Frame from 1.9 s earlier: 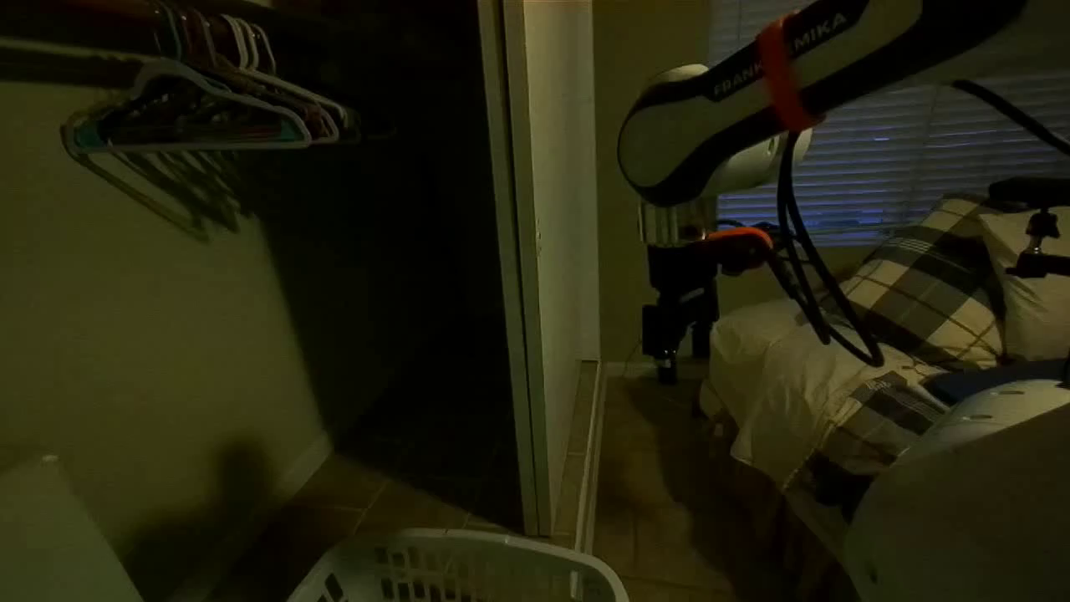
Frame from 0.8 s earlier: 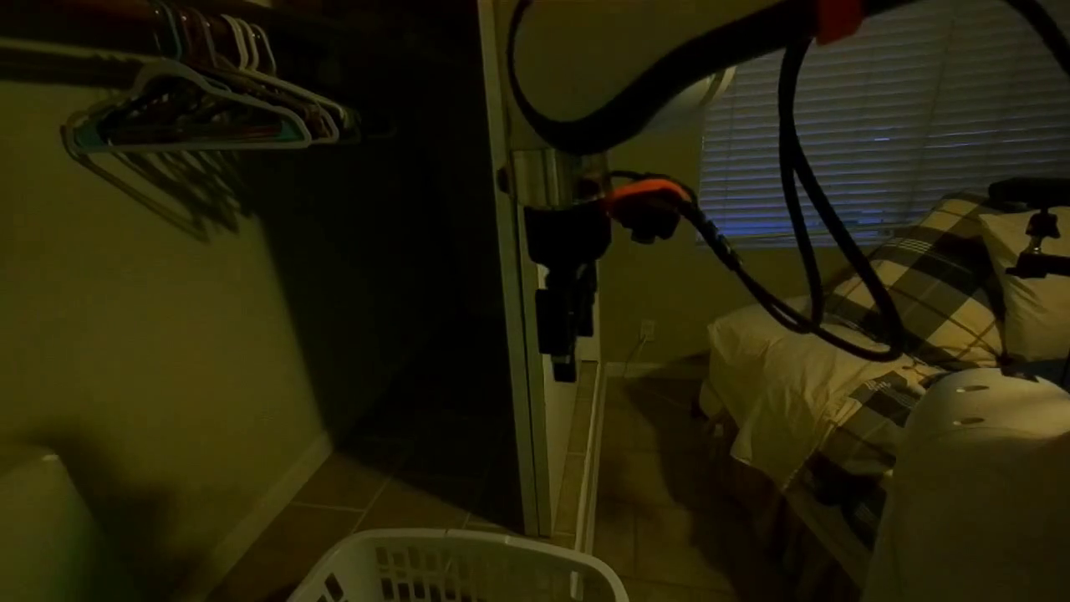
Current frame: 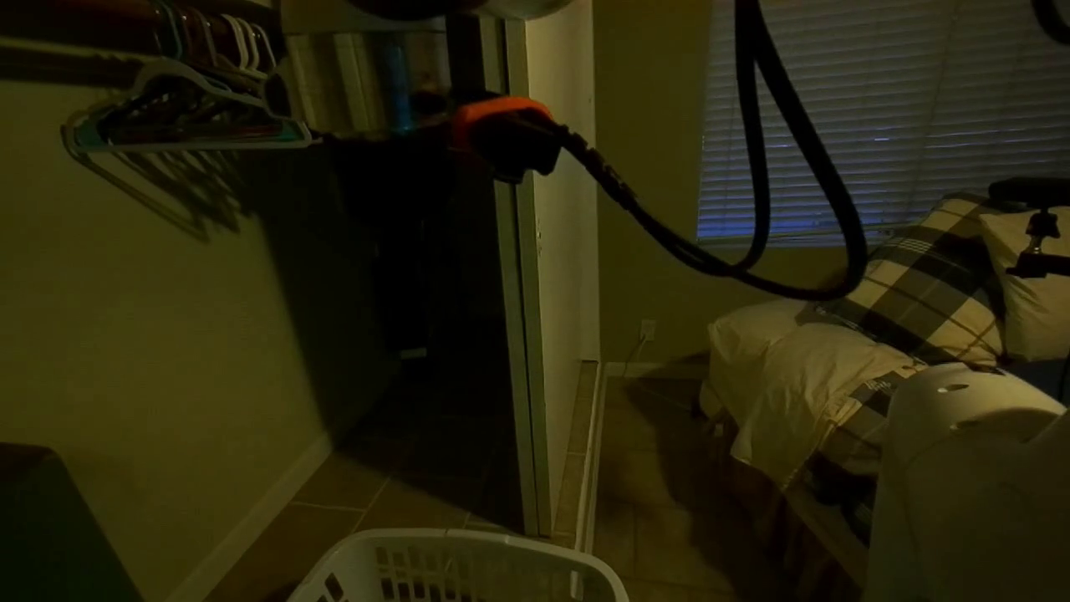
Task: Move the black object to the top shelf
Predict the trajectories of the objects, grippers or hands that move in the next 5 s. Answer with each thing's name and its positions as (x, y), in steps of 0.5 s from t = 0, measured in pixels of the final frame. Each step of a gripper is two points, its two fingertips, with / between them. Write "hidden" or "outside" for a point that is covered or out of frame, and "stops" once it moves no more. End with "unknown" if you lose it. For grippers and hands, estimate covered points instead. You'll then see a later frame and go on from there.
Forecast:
gripper: (427, 312)/(423, 372) (422, 313)/(418, 372) (258, 323)/(235, 394) (104, 326)/(39, 403) outside outside outside outside outside outside outside

